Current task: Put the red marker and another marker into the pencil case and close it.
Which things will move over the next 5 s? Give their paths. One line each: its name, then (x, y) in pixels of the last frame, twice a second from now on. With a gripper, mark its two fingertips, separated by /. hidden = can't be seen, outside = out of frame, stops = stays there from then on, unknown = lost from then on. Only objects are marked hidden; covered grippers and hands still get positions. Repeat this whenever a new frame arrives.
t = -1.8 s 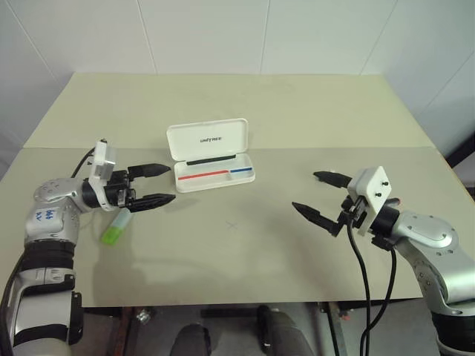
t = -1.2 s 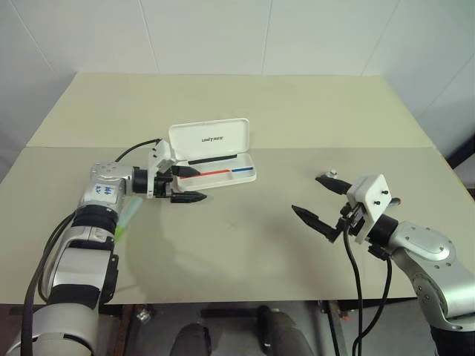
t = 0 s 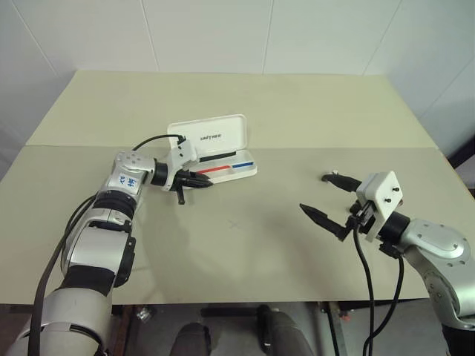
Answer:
white pencil case: (212, 151) (221, 172) (232, 192) (235, 202) stops
black marker with red cap: (373, 205) (373, 205) (373, 205) (373, 205) (373, 205) (373, 205) (373, 205) (371, 205) (368, 205) (358, 204) (317, 198)
left gripper: (209, 178)/(213, 184) (214, 202)/(217, 209) (222, 224)/(224, 232) (227, 228)/(228, 249) (230, 223)/(229, 259) (226, 204)/(230, 243) (226, 194)/(231, 234) (225, 196)/(230, 237) (220, 197)/(225, 239) (210, 197)/(215, 239) (185, 194)/(187, 231)
right gripper: (323, 177)/(300, 204) (336, 181)/(318, 213) (342, 186)/(328, 220) (342, 189)/(327, 222) (342, 190)/(327, 223) (357, 189)/(343, 220) (360, 185)/(349, 213) (355, 186)/(347, 209) (353, 193)/(349, 207) (343, 195)/(340, 204) (301, 188)/(298, 199)

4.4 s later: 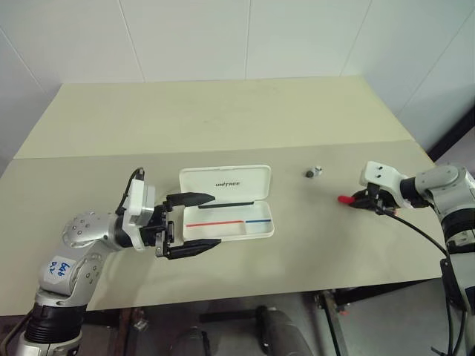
black marker with red cap: (367, 205) (325, 199) (271, 198) (237, 203) (232, 209) stops
green highlighter: hidden hidden (113, 224) (113, 224) (113, 224) (113, 224) (113, 224) (113, 224) (114, 223) (117, 214) (129, 198)
left gripper: (215, 198)/(221, 240) (190, 194)/(192, 233) (169, 193)/(171, 229) (163, 197)/(165, 233) (163, 199)/(166, 236) (151, 199)/(160, 230) (129, 197)/(148, 220) (107, 196)/(137, 209) (102, 211)/(129, 217) (109, 214)/(127, 218) (123, 197)/(138, 203)
right gripper: (352, 197)/(349, 205) (309, 190)/(306, 200) (255, 189)/(253, 200) (223, 197)/(221, 207) (219, 205)/(218, 214) (231, 204)/(230, 220) (251, 198)/(250, 225) (272, 191)/(270, 230) (280, 187)/(276, 227) (286, 185)/(281, 225) (296, 185)/(291, 225)

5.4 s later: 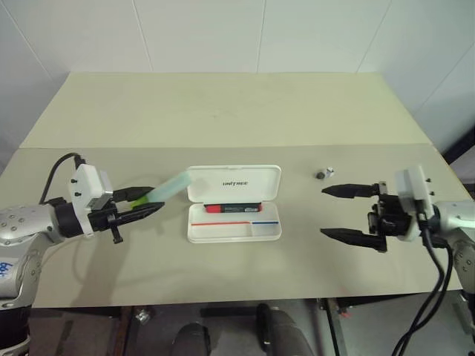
green highlighter: (161, 191) (189, 199) (205, 211) (214, 218) (221, 225) (226, 228) (229, 226) (226, 220) (226, 221) (221, 222) (220, 224)
left gripper: (155, 189)/(165, 203) (186, 194)/(191, 212) (201, 204)/(205, 222) (210, 211)/(213, 228) (218, 217)/(220, 234) (222, 221)/(224, 236) (225, 218)/(226, 234) (222, 214)/(224, 229) (223, 214)/(224, 230) (218, 210)/(220, 234) (225, 201)/(227, 240)
right gripper: (321, 191)/(320, 230) (347, 204)/(349, 242) (346, 206)/(346, 243) (344, 207)/(342, 244) (343, 208)/(338, 244) (344, 210)/(338, 245) (345, 209)/(338, 244) (346, 208)/(339, 243) (347, 208)/(339, 243) (348, 208)/(340, 242) (351, 192)/(337, 223)

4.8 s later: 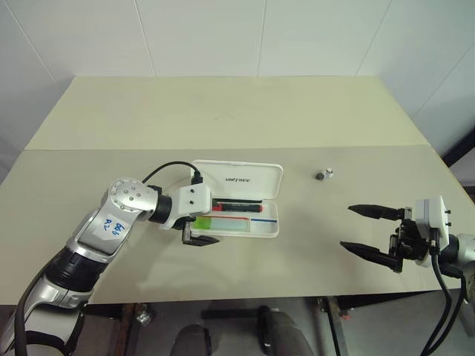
left gripper: (218, 203)/(220, 241) (236, 198)/(237, 239) (221, 193)/(220, 236) (202, 191)/(199, 237) (196, 192)/(191, 238) stops
right gripper: (348, 208)/(340, 242) (355, 169)/(332, 194) (351, 164)/(326, 181) (347, 166)/(321, 178) (338, 161)/(315, 176) (329, 161)/(306, 174) (325, 167)/(308, 175) (322, 172)/(314, 174) (319, 168)/(311, 170) (315, 159)/(306, 164) (319, 160)/(305, 168)

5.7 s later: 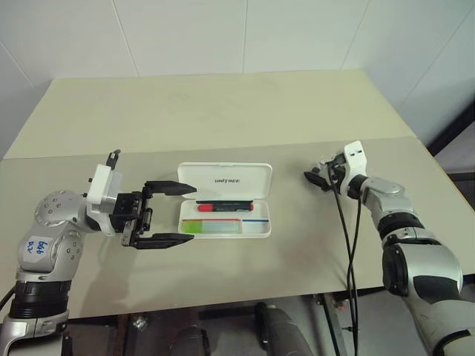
small black and white eraser: (319, 168) (321, 167) (312, 174) (296, 187) (267, 201) (263, 215) (264, 226) (263, 224) (263, 219) (266, 225) (262, 224)
left gripper: (197, 190)/(194, 237) (196, 190)/(194, 237) (195, 192)/(192, 237) (195, 195)/(189, 237) (189, 199)/(180, 240) (193, 198)/(183, 237) (196, 197)/(185, 237) (195, 196)/(184, 236) (197, 194)/(186, 233) (200, 190)/(189, 229) (196, 191)/(184, 230)
right gripper: (325, 162)/(304, 173) (325, 164)/(309, 170) (315, 170)/(301, 179) (299, 180)/(286, 194) (271, 194)/(258, 208) (266, 210)/(253, 224) (267, 220)/(254, 233) (266, 218)/(252, 231) (266, 214)/(251, 223) (269, 220)/(258, 227) (266, 219)/(254, 225)

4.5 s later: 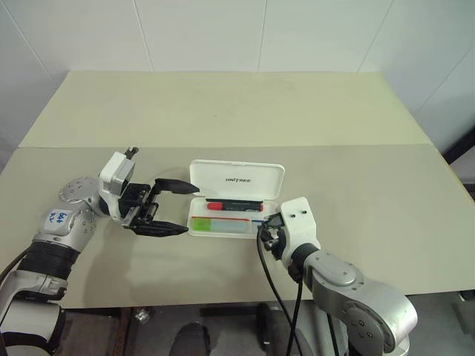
white pencil case: (234, 199) (234, 199) (234, 199) (234, 199) (234, 199) (235, 199) (238, 199) (240, 201) (243, 207) (242, 215) (242, 217)
left gripper: (200, 190)/(189, 229) (196, 191)/(184, 230) (196, 191)/(184, 230) (197, 182)/(188, 221) (196, 158)/(194, 195) (197, 149)/(198, 177) (200, 153)/(200, 168) (202, 159)/(201, 164) (204, 174)/(202, 180) (213, 193)/(211, 196) (216, 218)/(214, 221)
right gripper: (269, 220)/(258, 227) (266, 219)/(254, 225) (272, 217)/(246, 230) (283, 219)/(255, 239) (298, 211)/(277, 239) (312, 198)/(294, 230) (323, 188)/(307, 222) (335, 182)/(320, 217) (347, 183)/(335, 219) (353, 171)/(345, 208) (350, 177)/(342, 213)

